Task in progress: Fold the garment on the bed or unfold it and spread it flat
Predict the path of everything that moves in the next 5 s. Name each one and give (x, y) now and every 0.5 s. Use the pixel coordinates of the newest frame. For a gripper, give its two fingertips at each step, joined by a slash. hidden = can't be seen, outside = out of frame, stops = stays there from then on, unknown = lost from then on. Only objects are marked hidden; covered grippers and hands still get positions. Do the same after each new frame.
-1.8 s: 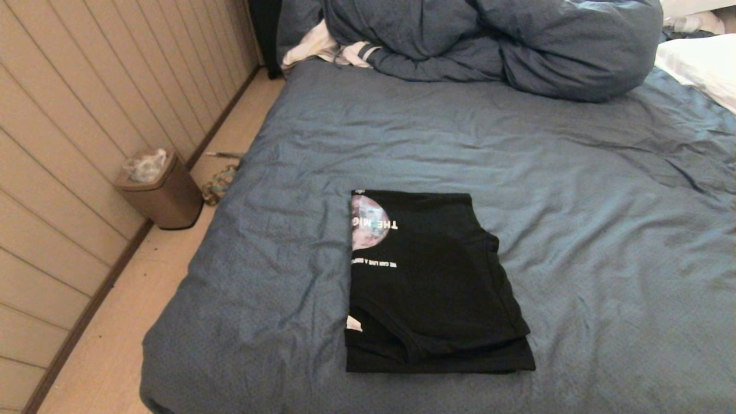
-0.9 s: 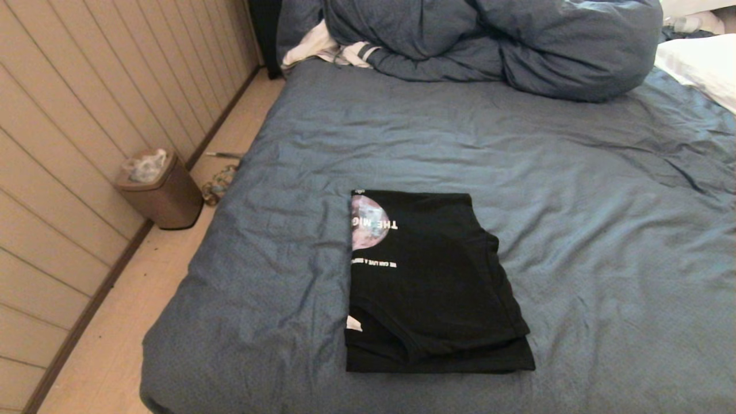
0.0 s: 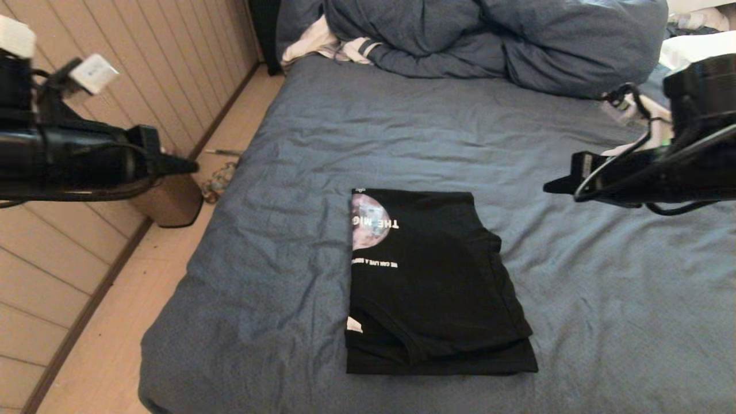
robot's left gripper: (194, 167)/(195, 167) (269, 195)/(270, 195) (272, 193)/(273, 193) (272, 194)/(273, 194) (276, 200)/(276, 200) (282, 204)/(282, 204) (284, 208)/(284, 208) (287, 210)/(288, 210) stops
robot's right gripper: (544, 188)/(546, 188) (489, 215)/(490, 215) (466, 206)/(485, 210) (447, 209)/(478, 215) (448, 204)/(453, 205) (436, 191)/(438, 192) (390, 192)/(393, 192) (355, 216)/(358, 216) (363, 221)/(370, 220) (382, 208)/(413, 205) (401, 180)/(443, 180)

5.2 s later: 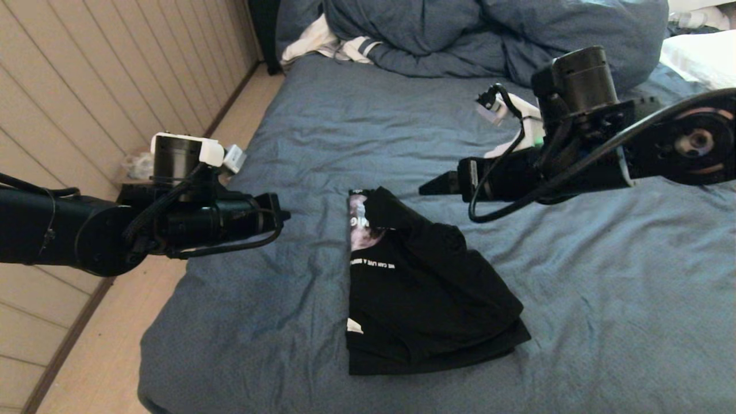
black printed T-shirt: (422, 290) (422, 290) (422, 290) (422, 290) (421, 290) (420, 289) (419, 289) (415, 290) (407, 289) stops
robot's left gripper: (287, 215)/(288, 215) (296, 225)/(297, 225) (300, 228)/(301, 228) (300, 228)/(301, 228) (300, 230)/(301, 229) (300, 230)/(301, 229) (299, 226)/(300, 226) (281, 208)/(281, 207) (286, 229)/(287, 229) (283, 225)/(305, 221) (284, 231)/(320, 227)
robot's right gripper: (417, 190)/(461, 189) (474, 296)/(522, 282) (494, 335)/(543, 316) (468, 327)/(515, 311) (464, 322)/(497, 311) (476, 306)/(477, 306) (439, 288)/(441, 287) (368, 257)/(369, 256) (313, 244)/(315, 243) (306, 239)/(308, 238) (304, 218)/(305, 218)

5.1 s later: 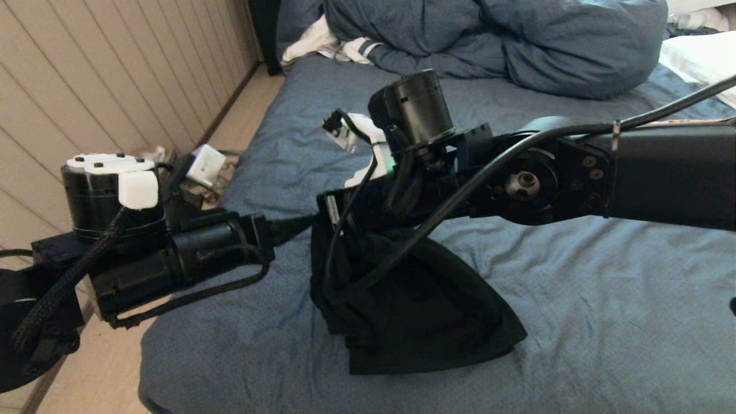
black printed T-shirt: (401, 286) (400, 285) (400, 285) (400, 285) (400, 285) (399, 285) (397, 284) (390, 277) (382, 268) stops
robot's left gripper: (285, 234)/(321, 231) (268, 247)/(311, 258) (285, 247)/(331, 264) (301, 232)/(348, 248) (311, 231)/(338, 238) (323, 235)/(325, 235) (322, 230)/(324, 231) (287, 188)/(289, 188) (266, 178)/(267, 177) (266, 188)/(268, 187) (266, 195)/(268, 195)
robot's right gripper: (303, 213)/(305, 212) (306, 212)/(307, 211) (303, 207)/(305, 206) (301, 204)/(302, 203) (301, 206)/(303, 206) (296, 210)/(311, 206) (295, 196)/(339, 185) (363, 224)/(409, 212) (375, 251)/(422, 235) (377, 256)/(406, 246) (387, 239)/(389, 238)

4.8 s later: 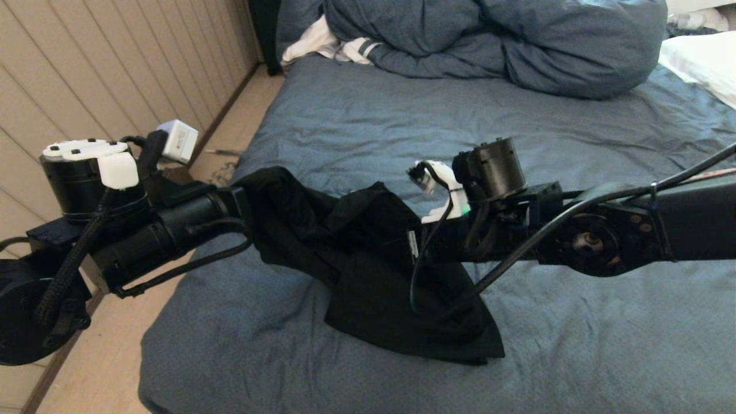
black printed T-shirt: (377, 265) (382, 270) (381, 269) (379, 267) (378, 265) (376, 264) (361, 269) (346, 279) stops
robot's left gripper: (266, 188)/(268, 188) (263, 216)/(264, 216) (253, 230)/(255, 230) (250, 238)/(252, 238) (250, 244)/(252, 244) (249, 249)/(251, 249) (230, 239)/(231, 238) (196, 265)/(198, 264) (193, 273)/(201, 270) (175, 293)/(208, 284) (148, 295)/(191, 282)
robot's right gripper: (385, 244)/(389, 243) (395, 227)/(397, 226) (409, 208)/(411, 208) (421, 195)/(422, 195) (419, 174)/(420, 174) (368, 157)/(370, 157) (304, 178)/(306, 178) (267, 202)/(269, 202) (263, 215)/(266, 215) stops

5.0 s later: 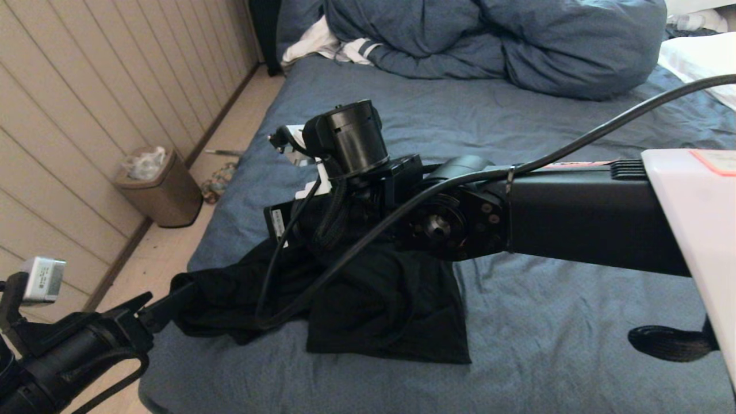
black printed T-shirt: (343, 283) (343, 282) (345, 279) (345, 279) (345, 279) (345, 279) (345, 279) (345, 279) (344, 277) (338, 274) (332, 271)
robot's left gripper: (148, 295)/(191, 282) (140, 224)/(186, 206) (205, 225)/(253, 221) (256, 224)/(303, 222) (251, 231)/(299, 231) (254, 248)/(304, 252) (274, 256)/(326, 264) (283, 246)/(299, 248) (279, 228)/(281, 228) (233, 196)/(235, 196) (216, 200)/(218, 200)
robot's right gripper: (267, 219)/(269, 219) (272, 218)/(275, 218) (323, 198)/(325, 198) (455, 177)/(457, 177) (468, 162)/(469, 162) (468, 166)/(469, 166) (467, 167)/(468, 167) (464, 170)/(466, 170) stops

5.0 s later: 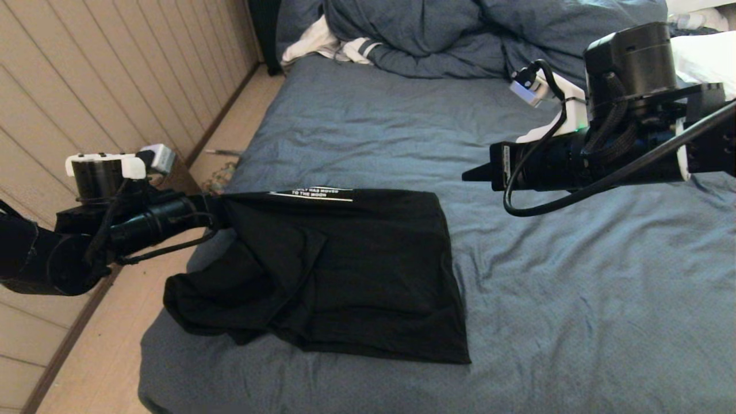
robot's left gripper: (216, 200)/(218, 200) (223, 192)/(230, 191) (206, 197)/(236, 195) (192, 198)/(233, 196) (213, 204)/(259, 205) (274, 222)/(322, 234) (286, 226)/(332, 242) (283, 224)/(329, 239) (291, 225)/(318, 233) (300, 221)/(301, 221) (230, 202)/(230, 202)

